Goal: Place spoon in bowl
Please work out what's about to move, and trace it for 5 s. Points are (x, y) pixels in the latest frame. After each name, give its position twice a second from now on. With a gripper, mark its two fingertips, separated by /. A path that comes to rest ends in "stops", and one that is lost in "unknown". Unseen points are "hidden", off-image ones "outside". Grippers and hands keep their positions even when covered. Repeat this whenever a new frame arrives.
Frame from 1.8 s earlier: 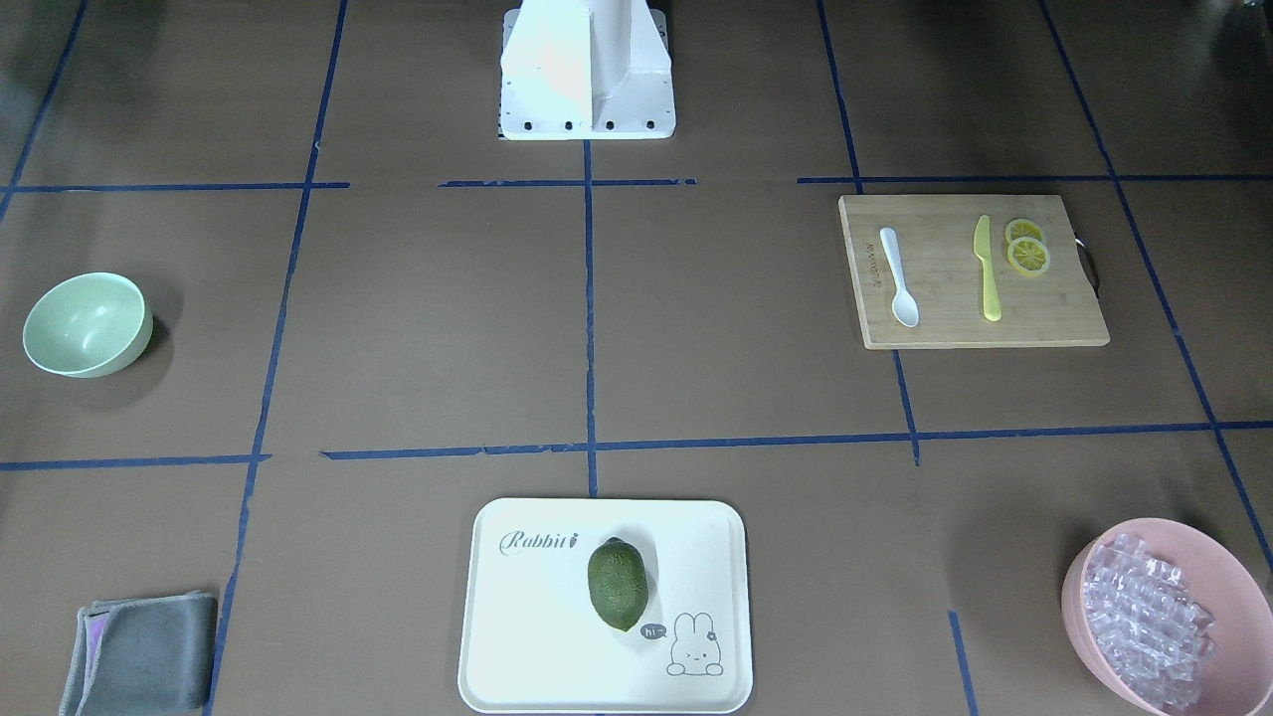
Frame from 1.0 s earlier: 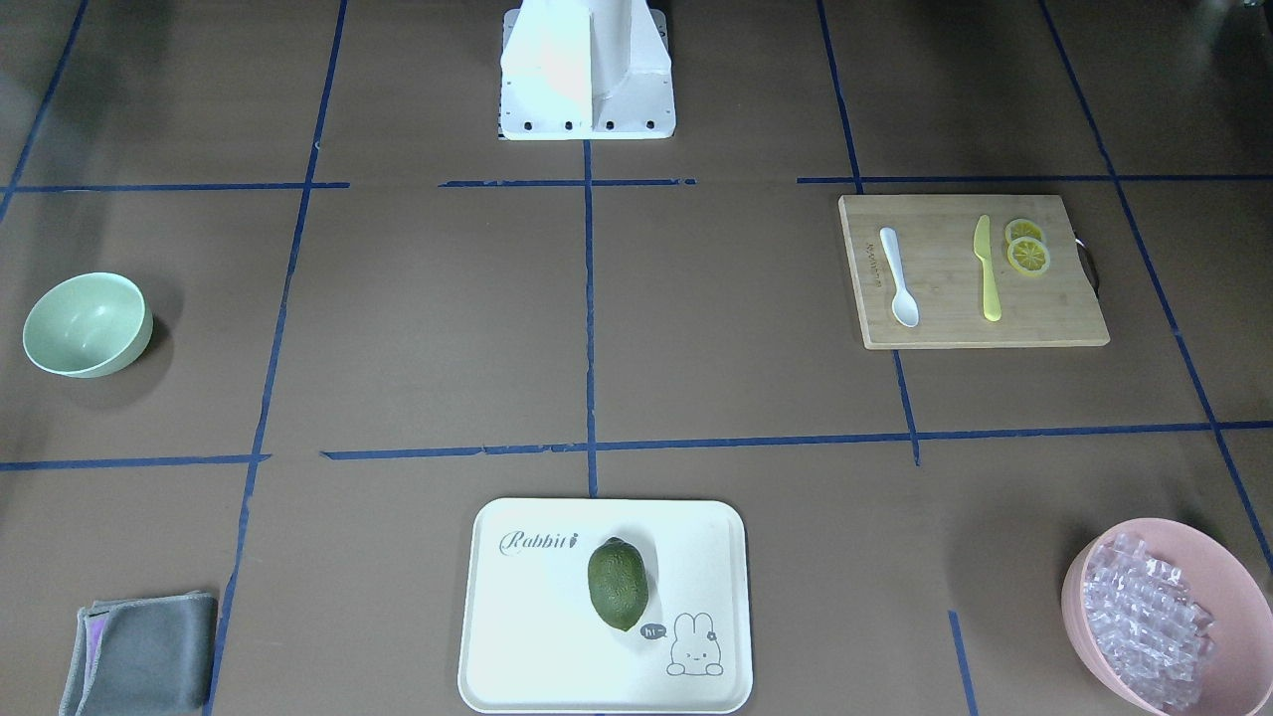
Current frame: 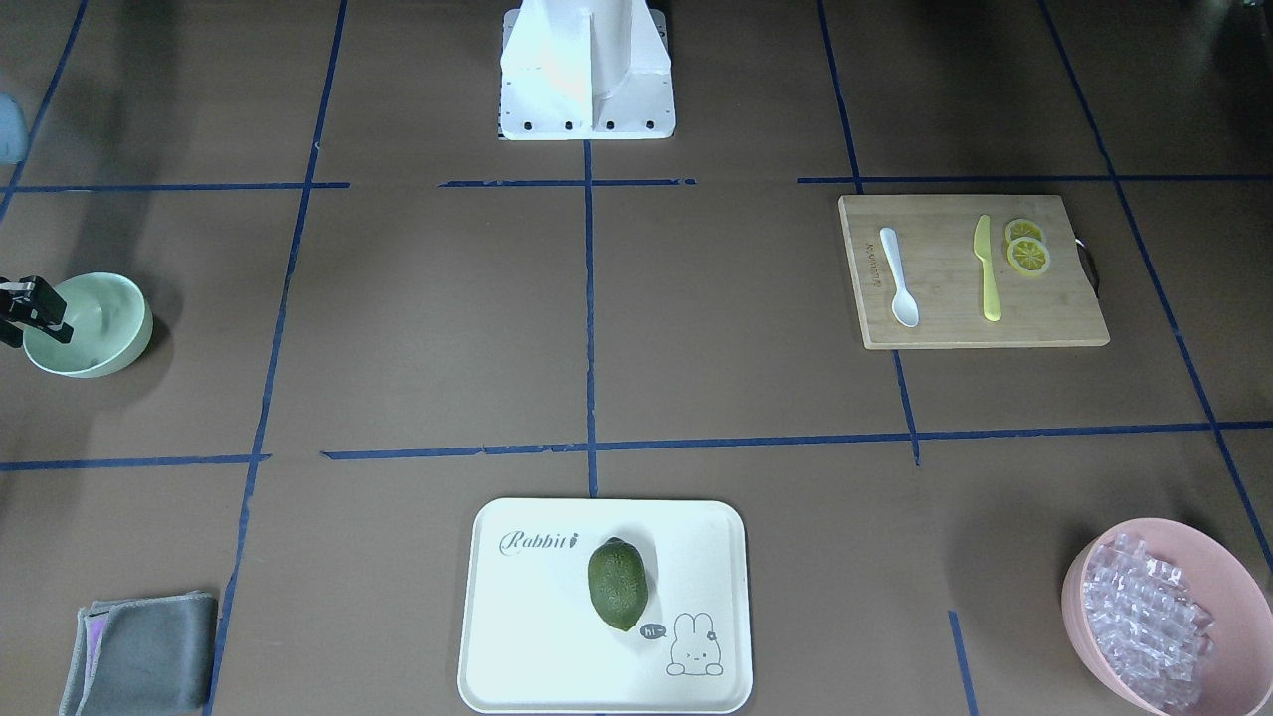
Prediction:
mint green bowl: (88, 324) (109, 322) (177, 319) (337, 315) (498, 310) (576, 307) (586, 303) stops
robot's right gripper: (75, 335)/(28, 340) (61, 336)/(55, 337) (100, 324)/(96, 324) (290, 324)/(286, 324) (465, 301)/(461, 301) (547, 293)/(543, 292) (552, 290)/(548, 289) (560, 289)/(538, 287) (537, 319)/(468, 313) (365, 382)/(285, 386) (62, 364)/outside

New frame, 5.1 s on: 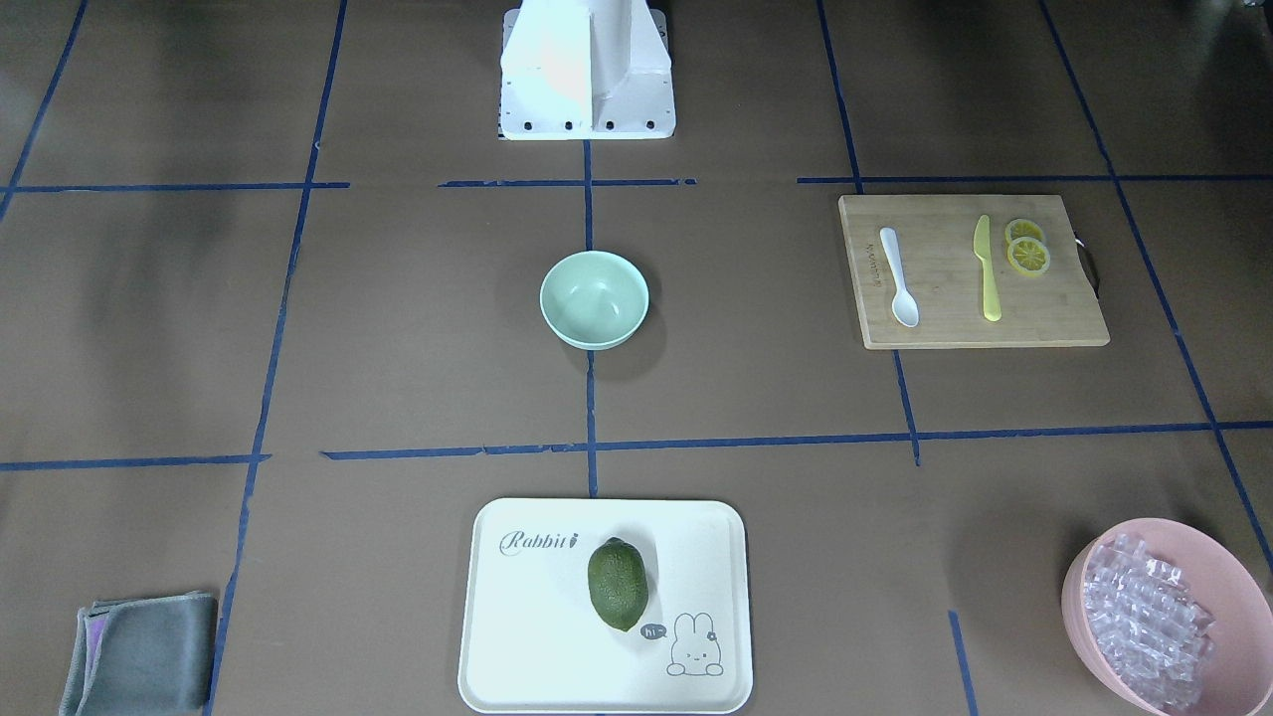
white plastic spoon: (899, 278) (899, 278) (899, 278) (899, 278) (899, 278) (899, 278) (899, 278) (899, 278) (899, 278) (899, 278) (845, 277)
robot's left gripper: outside outside/(1271, 283) (1171, 294)/(1096, 280) (1025, 288)/(957, 281) (964, 277)/(899, 271) (939, 267)/(879, 262) (936, 274)/(880, 271) (929, 280)/(878, 277) (918, 284)/(879, 281) (901, 284)/(891, 283) (887, 278)/(876, 277)

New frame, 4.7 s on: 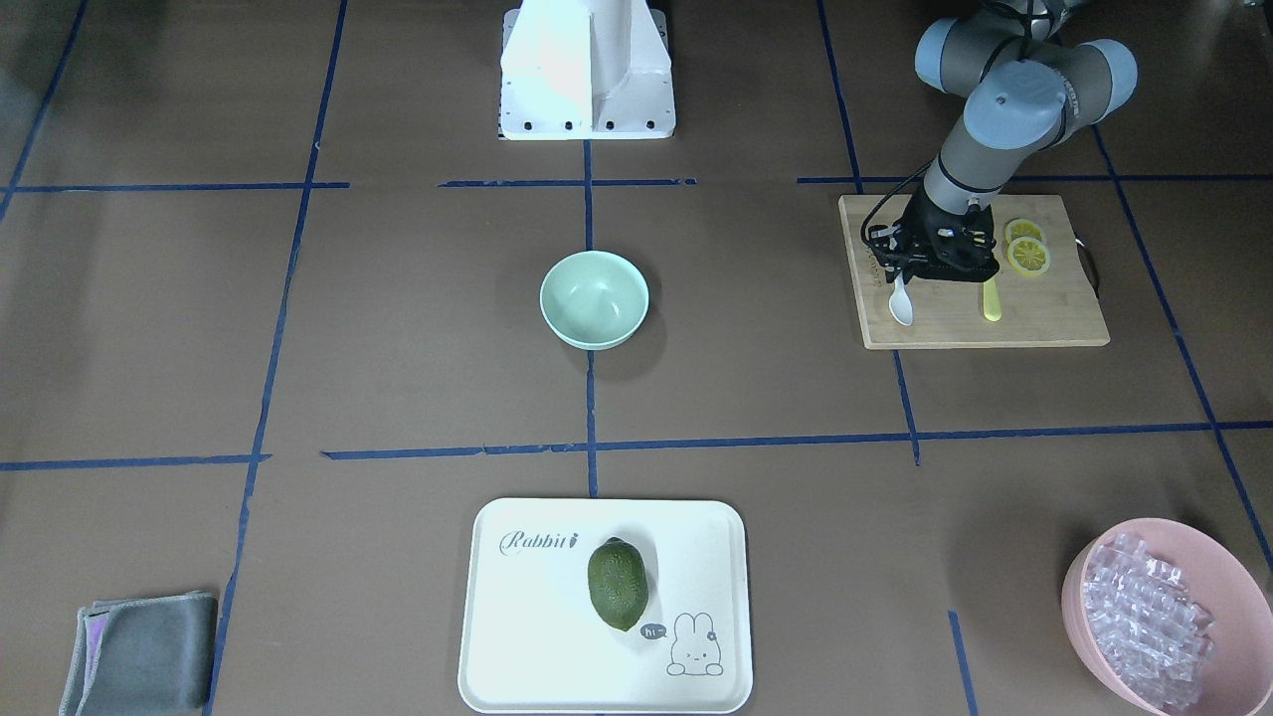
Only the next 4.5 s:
white plastic spoon: (899, 278) (800, 275) (700, 272) (601, 269) (594, 274) stops
robot's left gripper: (899, 283)/(889, 282) (857, 275)/(845, 275) (721, 272)/(709, 271) (600, 269)/(588, 268) (592, 275)/(580, 274) (630, 279)/(562, 275) (753, 309)/(682, 299) (953, 318)/(880, 300) (1204, 290)/(1128, 269) outside/(1256, 219)

